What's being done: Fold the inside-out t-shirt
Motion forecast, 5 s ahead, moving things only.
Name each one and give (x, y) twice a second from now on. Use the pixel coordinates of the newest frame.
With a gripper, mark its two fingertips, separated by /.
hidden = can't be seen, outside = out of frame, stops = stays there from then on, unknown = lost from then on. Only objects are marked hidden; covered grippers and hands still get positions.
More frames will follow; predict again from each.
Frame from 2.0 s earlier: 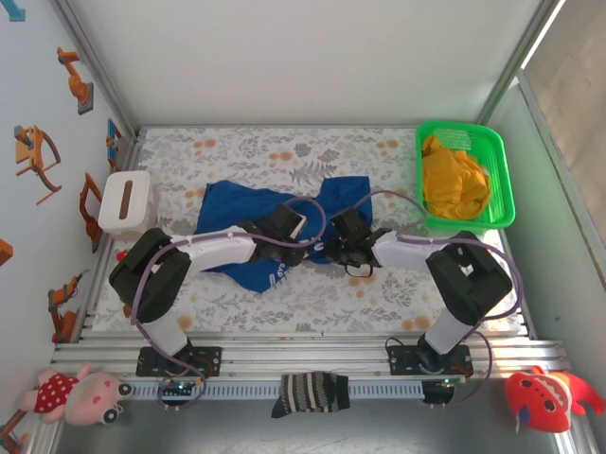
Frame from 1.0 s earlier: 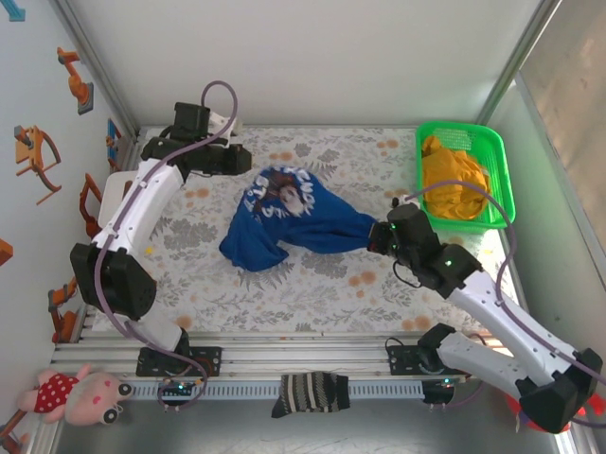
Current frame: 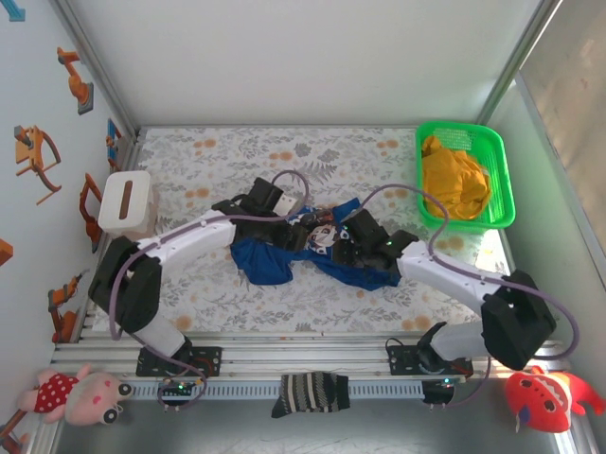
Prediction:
blue t-shirt: (312, 243) (312, 243) (309, 223) (308, 210) (316, 231) (320, 243) stops
robot's left gripper: (284, 234)/(303, 242) (297, 242)/(305, 245) (288, 192)/(288, 192) (282, 166)/(283, 166) (260, 209)/(276, 209) (278, 244)/(298, 246) (293, 248)/(293, 248) (293, 236)/(293, 236) (287, 223)/(287, 223) (264, 222)/(279, 225) (300, 228)/(313, 236)
robot's right gripper: (337, 254)/(353, 255) (337, 273)/(337, 273) (342, 235)/(342, 235) (357, 213)/(357, 213) (362, 252)/(366, 252) (332, 247)/(346, 245) (314, 254)/(329, 249) (317, 245)/(317, 245) (313, 222)/(313, 222) (325, 215)/(326, 215) (324, 214)/(324, 214)

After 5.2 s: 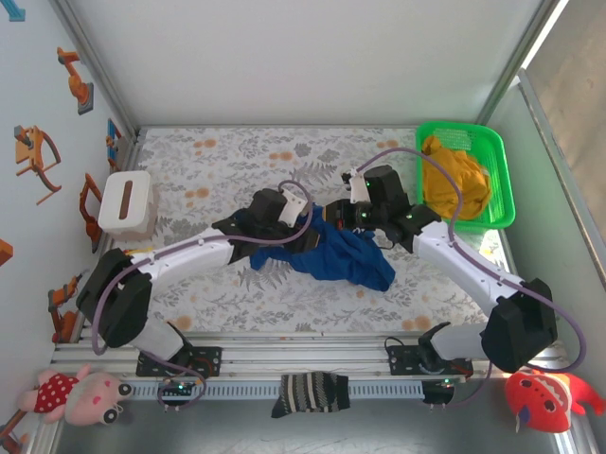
robot's left gripper: (304, 229)/(317, 238) (317, 214)/(317, 214) (311, 199)/(311, 199) (309, 190)/(309, 190) (292, 189)/(292, 189) (279, 190)/(281, 186) (296, 199)/(305, 199) (300, 216)/(311, 217) (300, 210)/(313, 212) (308, 201)/(308, 201) (297, 177)/(297, 177)
robot's right gripper: (323, 213)/(324, 213) (327, 197)/(327, 197) (335, 190)/(347, 193) (325, 208)/(336, 210) (318, 203)/(318, 203) (321, 199)/(321, 199) (320, 205)/(320, 205) (320, 207)/(320, 207) (320, 207)/(320, 207) (324, 209)/(324, 209) (328, 208)/(337, 211)

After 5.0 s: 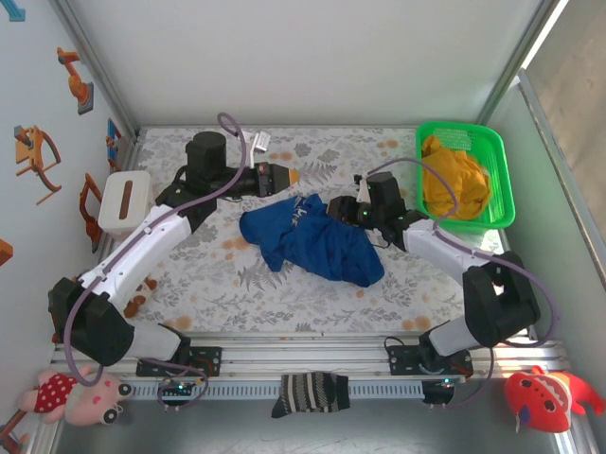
blue t-shirt: (313, 239) (314, 241) (318, 242) (319, 240) (318, 237) (318, 235) (320, 239) (318, 238) (317, 232) (316, 226) (315, 232)
robot's left gripper: (297, 178)/(297, 178) (284, 185)/(292, 184) (303, 227)/(310, 227) (303, 273)/(307, 274) (307, 269)/(309, 269) (307, 266)/(310, 267) (287, 210)/(299, 212) (310, 206)/(318, 206) (327, 201)/(330, 202) (321, 155)/(321, 155) (317, 163)/(317, 163)
robot's right gripper: (328, 207)/(337, 211) (331, 196)/(343, 197) (310, 191)/(322, 192) (304, 201)/(317, 202) (303, 211)/(303, 211) (315, 158)/(315, 158) (335, 192)/(335, 192) (334, 190)/(335, 190) (335, 192)/(335, 192) (339, 190)/(350, 190) (328, 186)/(341, 184)

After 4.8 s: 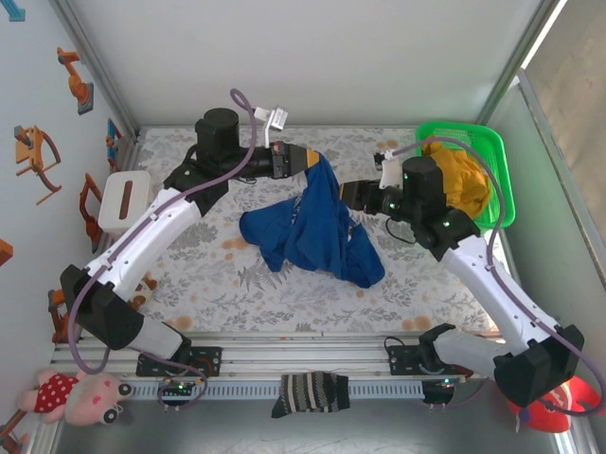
blue t-shirt: (316, 229) (313, 238) (313, 244) (316, 245) (319, 247) stops
robot's left gripper: (317, 159)/(317, 159) (327, 171)/(327, 171) (317, 195)/(326, 195) (298, 219)/(311, 218) (300, 239)/(313, 238) (309, 244)/(312, 244) stops
robot's right gripper: (341, 188)/(353, 187) (327, 190)/(327, 190) (357, 271)/(366, 274) (366, 234)/(380, 237) (349, 246)/(363, 246) (355, 241)/(355, 241) (388, 206)/(388, 206) (362, 232)/(373, 233) (351, 258)/(364, 259) (349, 249)/(360, 250) (372, 248)/(372, 248)

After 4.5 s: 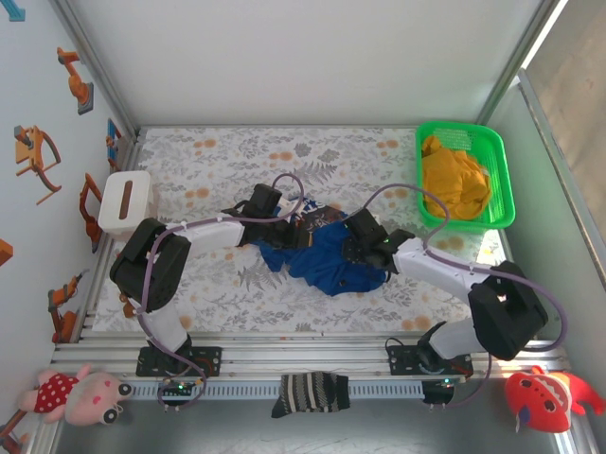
blue t-shirt: (324, 248) (324, 248) (324, 248) (324, 248) (324, 248) (325, 246) (326, 244) (327, 242) (327, 242) (330, 240) (297, 156)
robot's left gripper: (312, 244)/(312, 244) (312, 244)/(312, 244) (312, 244)/(312, 244) (307, 245)/(307, 245) (307, 244)/(307, 244) (307, 244)/(307, 244) (279, 211)/(294, 208) (243, 245)/(261, 235) (249, 247)/(260, 236) (259, 238)/(259, 238) (165, 61)/(165, 61)
robot's right gripper: (349, 249)/(361, 250) (372, 248)/(372, 248) (349, 247)/(360, 248) (386, 253)/(393, 254) (355, 245)/(366, 248) (357, 244)/(357, 244) (382, 205)/(382, 205) (387, 209)/(387, 209) (386, 211)/(386, 211) (388, 209)/(388, 209) (442, 101)/(442, 101)

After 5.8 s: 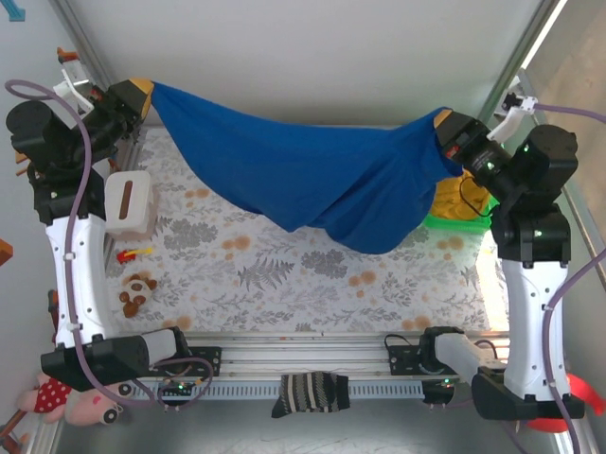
blue t-shirt: (311, 172) (298, 222) (303, 239) stops
robot's left gripper: (152, 85)/(152, 85) (232, 143)/(232, 143) (235, 186)/(244, 179) (236, 222)/(247, 216) (235, 218)/(246, 214) (241, 217)/(244, 216) (236, 214)/(244, 211) (235, 219)/(245, 216) (242, 219)/(246, 217) (240, 218)/(249, 216) (244, 218)/(252, 216)
robot's right gripper: (438, 114)/(438, 114) (410, 205)/(410, 205) (409, 222)/(409, 222) (409, 217)/(409, 217) stops

